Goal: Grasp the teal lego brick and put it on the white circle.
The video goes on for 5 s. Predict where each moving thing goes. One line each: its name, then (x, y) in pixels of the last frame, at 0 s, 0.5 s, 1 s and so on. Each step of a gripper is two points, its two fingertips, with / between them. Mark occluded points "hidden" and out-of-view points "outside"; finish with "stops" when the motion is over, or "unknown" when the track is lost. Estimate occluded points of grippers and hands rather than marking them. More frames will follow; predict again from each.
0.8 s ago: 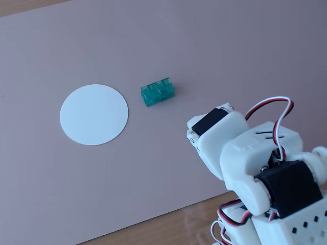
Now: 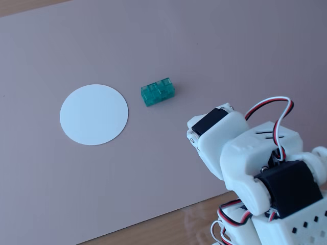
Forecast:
teal lego brick: (158, 92) (158, 92) (158, 92) (158, 92) (158, 92) (158, 92) (159, 95) (157, 89) (144, 64) (99, 68) (92, 100)
gripper: (195, 129)/(195, 129) (195, 129)/(195, 129) (195, 129)/(195, 129) (197, 128)/(197, 128) (193, 87)/(193, 87) (174, 92)/(167, 83) (175, 102)/(158, 84) (172, 105)/(166, 99) (172, 67)/(167, 58) (101, 66)/(93, 56) (106, 107)/(99, 102)

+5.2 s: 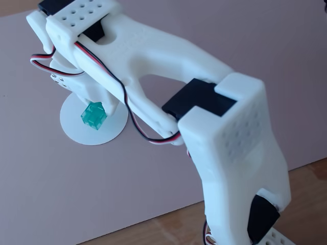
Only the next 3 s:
gripper: (107, 113)/(99, 109) (108, 114)/(81, 99) (113, 36)/(113, 36) (207, 47)/(207, 47) (214, 90)/(214, 90) (206, 117)/(206, 117) (206, 120)/(206, 120)

